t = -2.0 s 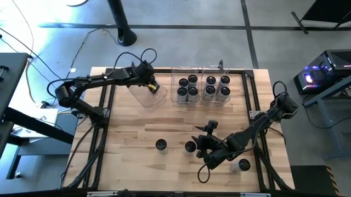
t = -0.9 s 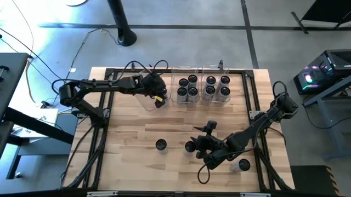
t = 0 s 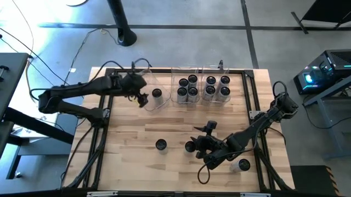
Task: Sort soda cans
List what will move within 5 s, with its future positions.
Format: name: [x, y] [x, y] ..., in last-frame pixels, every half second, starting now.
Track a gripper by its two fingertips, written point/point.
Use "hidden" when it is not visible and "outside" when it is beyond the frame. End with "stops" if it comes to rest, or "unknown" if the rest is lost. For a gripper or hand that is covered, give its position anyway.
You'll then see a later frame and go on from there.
robot's left gripper: [143, 85]/[148, 94] [149, 91]/[152, 101] [156, 95]/[158, 104] [157, 96]/[159, 105] [160, 91]/[162, 102] [160, 90]/[163, 98] [158, 84]/[163, 90] [158, 86]/[164, 90] [158, 87]/[166, 92] [160, 87]/[167, 93] [149, 80]/[156, 89]

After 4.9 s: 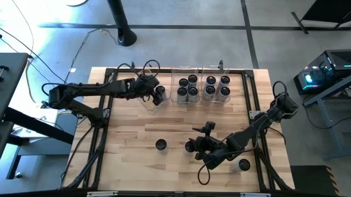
clear plastic bin: [152, 91] [152, 91] [152, 90] [155, 87] [157, 85] stops
robot's left gripper: [157, 83]/[163, 91] [129, 83]/[137, 90] [125, 96]/[129, 98] [139, 82]/[140, 82] [146, 78]/[146, 78] [137, 77]/[137, 77] [149, 108]/[149, 108] [152, 132]/[152, 134] [152, 138]/[150, 150] [161, 142]/[160, 155] [169, 144]/[169, 157]
robot's right gripper: [189, 138]/[193, 129] [189, 138]/[192, 129] [187, 137]/[190, 128] [187, 136]/[190, 127] [186, 137]/[189, 127] [190, 135]/[195, 125] [199, 145]/[203, 135] stops

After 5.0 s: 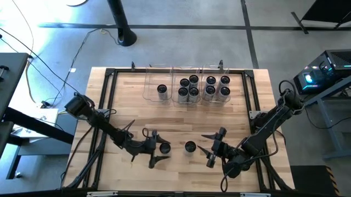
silver can with black top: [166, 150] [166, 151] [150, 109] [152, 94] [153, 89] [154, 90] stops
robot's left gripper: [170, 144]/[170, 157] [173, 146]/[173, 156] [152, 100]/[159, 108] [151, 77]/[157, 83] [155, 82]/[161, 87] [155, 83]/[162, 89] [153, 81]/[159, 88] [157, 93]/[161, 103] [170, 134]/[169, 145] [180, 141]/[179, 153] [183, 140]/[183, 153]
robot's right gripper: [197, 145]/[201, 136] [197, 146]/[201, 136] [197, 146]/[201, 136] [197, 146]/[201, 136] [197, 146]/[201, 136] [197, 146]/[201, 137] [197, 146]/[201, 137] [197, 151]/[200, 141] [197, 158]/[198, 145] [192, 152]/[195, 140] [187, 152]/[189, 139]

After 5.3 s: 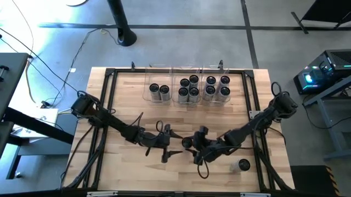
silver can with black top: [186, 145] [177, 140] [170, 135] [171, 134] [171, 135] [171, 136] [172, 136] [174, 135] [175, 133] [172, 127] [166, 98]
robot's left gripper: [183, 139]/[183, 153] [165, 129]/[167, 142] [162, 130]/[165, 142] [163, 128]/[166, 140] [163, 128]/[167, 140] [163, 128]/[167, 140] [163, 128]/[167, 140] [167, 127]/[171, 139] [177, 126]/[179, 138] [179, 127]/[181, 136] [167, 90]/[171, 100]
robot's right gripper: [185, 147]/[188, 138] [171, 141]/[173, 133] [169, 139]/[170, 131] [170, 137]/[172, 127] [170, 139]/[172, 128] [171, 138]/[173, 126] [170, 138]/[172, 126] [181, 139]/[184, 126] [189, 147]/[193, 134] stops

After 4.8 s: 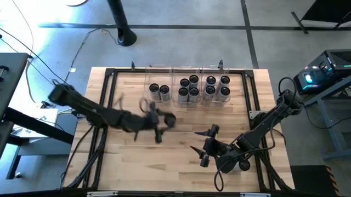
silver can with black top: [170, 123] [162, 69] [167, 72] [167, 76] [166, 78] [166, 79] [165, 80] stops
robot's left gripper: [174, 114]/[176, 125] [160, 58]/[165, 66] [167, 63]/[171, 69] [167, 69]/[170, 75] [167, 72]/[170, 79] [167, 73]/[170, 80] [165, 72]/[170, 78] [165, 72]/[170, 78] [168, 73]/[171, 83] [173, 110]/[174, 124] [175, 122]/[177, 134]
robot's right gripper: [190, 146]/[194, 133] [190, 143]/[194, 131] [190, 143]/[194, 131] [190, 143]/[195, 131] [189, 141]/[194, 129] [189, 141]/[194, 129] [189, 141]/[194, 129] [189, 141]/[194, 129] [192, 148]/[196, 135] [226, 170]/[230, 158] [241, 165]/[248, 156]

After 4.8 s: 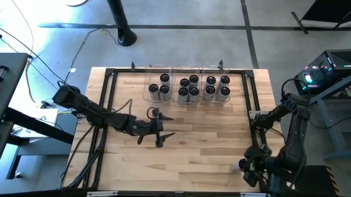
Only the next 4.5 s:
silver can with black top: [240, 166] [240, 166] [240, 166] [239, 166] [239, 167] [223, 159] [203, 149] hidden [185, 132] [184, 135]
robot's left gripper: [174, 119]/[175, 132] [176, 122]/[178, 134] [177, 121]/[179, 134] [177, 121]/[179, 134] [177, 121]/[179, 134] [177, 121]/[179, 134] [167, 121]/[170, 133] [158, 126]/[162, 137] [170, 127]/[172, 140] [171, 128]/[173, 141]
robot's right gripper: [240, 169]/[246, 159] [240, 163]/[248, 155] [240, 164]/[247, 154] [241, 165]/[249, 155] [238, 168]/[245, 158] [240, 169]/[245, 161] [207, 152]/[210, 144] [188, 137]/[189, 128] [187, 139]/[189, 131] [185, 141]/[187, 129]

